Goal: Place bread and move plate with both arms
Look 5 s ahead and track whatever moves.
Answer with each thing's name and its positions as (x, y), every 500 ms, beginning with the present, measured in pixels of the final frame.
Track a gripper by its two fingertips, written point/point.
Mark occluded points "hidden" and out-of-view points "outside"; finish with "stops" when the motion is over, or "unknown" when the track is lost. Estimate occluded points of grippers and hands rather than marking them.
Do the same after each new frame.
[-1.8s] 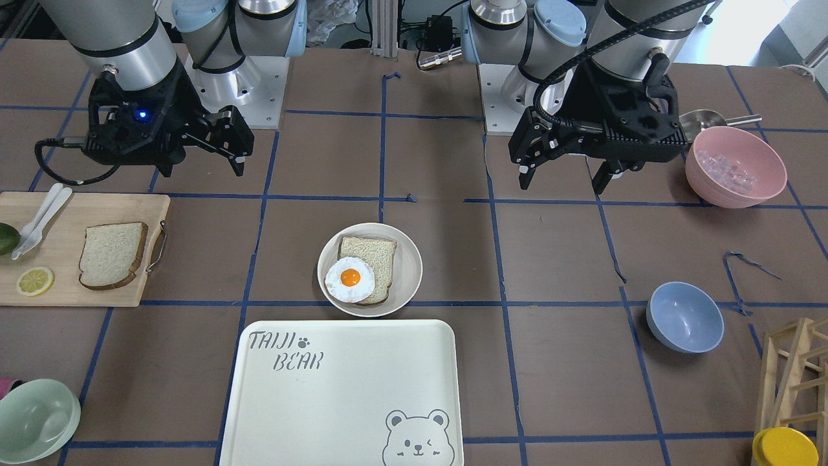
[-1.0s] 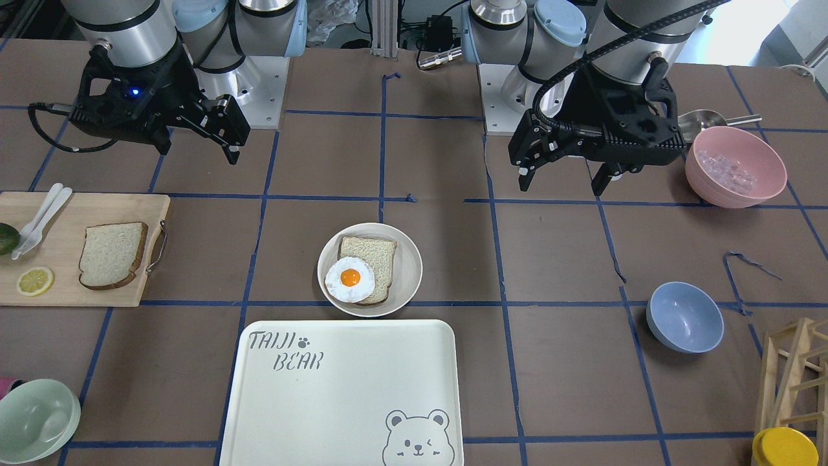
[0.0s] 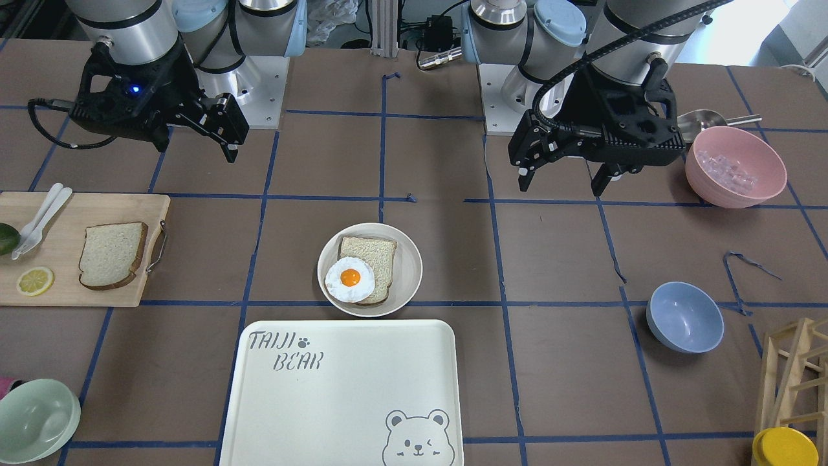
robot's right gripper: (232, 159)/(169, 149) (231, 159)/(168, 149) (230, 158)/(167, 148) (216, 163)/(152, 151) (165, 182)/(104, 163) (158, 215)/(106, 194) (161, 259)/(116, 240) (141, 263)/(116, 252) (138, 272)/(114, 261) (138, 277)/(116, 267) (136, 278)/(115, 268)

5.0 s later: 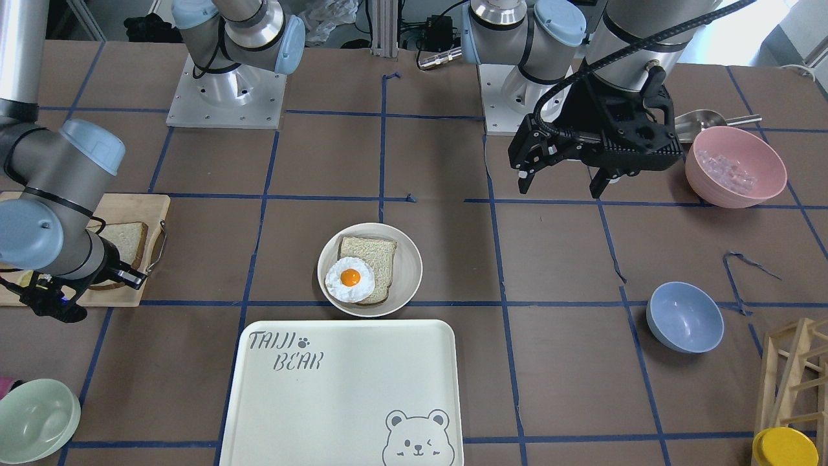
slice of bread: (113, 254) (111, 252) (109, 251) (103, 243) (95, 232) (118, 228) (222, 242) (306, 253) (346, 257) (362, 260) (364, 262)
robot's right gripper: (136, 278)/(115, 268) (136, 278)/(116, 268) (125, 273)/(115, 267) (123, 260)/(120, 259) (108, 244)/(105, 242) (101, 235)/(99, 233) (219, 249)/(217, 247) (317, 262)/(315, 260) (353, 266)/(351, 264) (366, 267)/(364, 265) (369, 270)/(368, 268)

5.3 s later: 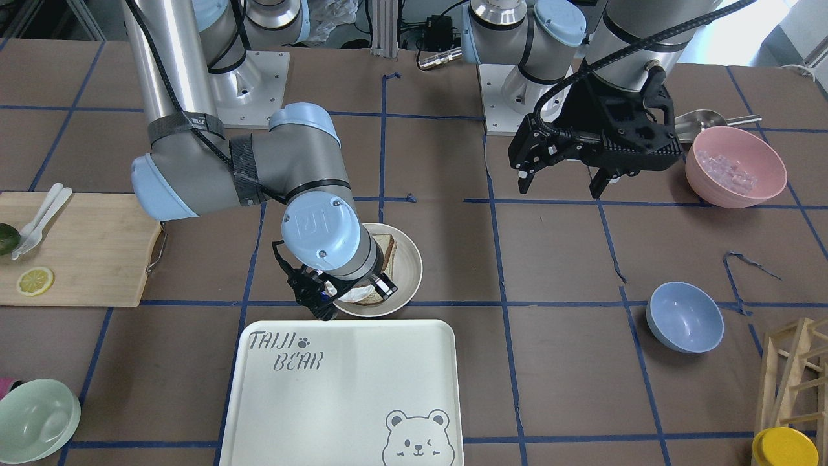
slice of bread: (364, 264) (367, 268) (370, 270) (371, 270) (371, 270) (371, 269) (371, 269) (371, 269) (371, 269) (370, 274) (368, 280)
robot's left gripper: (590, 194)/(525, 190) (589, 194)/(525, 190) (589, 194)/(525, 190) (587, 193)/(523, 190) (540, 207)/(481, 206) (497, 235)/(447, 238) (461, 245)/(416, 247) (453, 257)/(410, 260) (448, 268)/(409, 271) (437, 271)/(405, 273) (414, 270)/(410, 271)
robot's right gripper: (375, 272)/(374, 270) (382, 277)/(379, 274) (390, 287)/(367, 265) (349, 274)/(303, 251) (280, 236)/(222, 230) (260, 216)/(198, 211) (243, 193)/(177, 193) (220, 178)/(152, 178) (215, 169)/(150, 164) (215, 165)/(150, 160) (215, 163)/(149, 159)

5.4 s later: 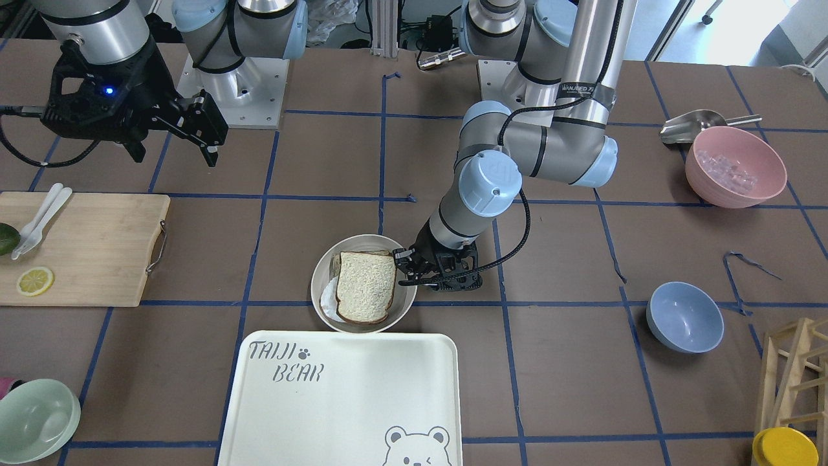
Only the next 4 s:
slice of bread: (366, 286) (369, 301) (372, 318) (363, 361) (354, 404) (349, 424) stops
round plate with toast and fried egg: (364, 283) (367, 298) (369, 314) (359, 355) (348, 397) (343, 416) stops
robot's left gripper: (412, 276)/(410, 276) (418, 278)/(416, 279) (423, 301)/(421, 301) (408, 366)/(406, 366) (400, 403)/(398, 403) (401, 407)/(397, 408) (440, 387)/(406, 392) (548, 278)/(497, 280) (593, 205)/(538, 206)

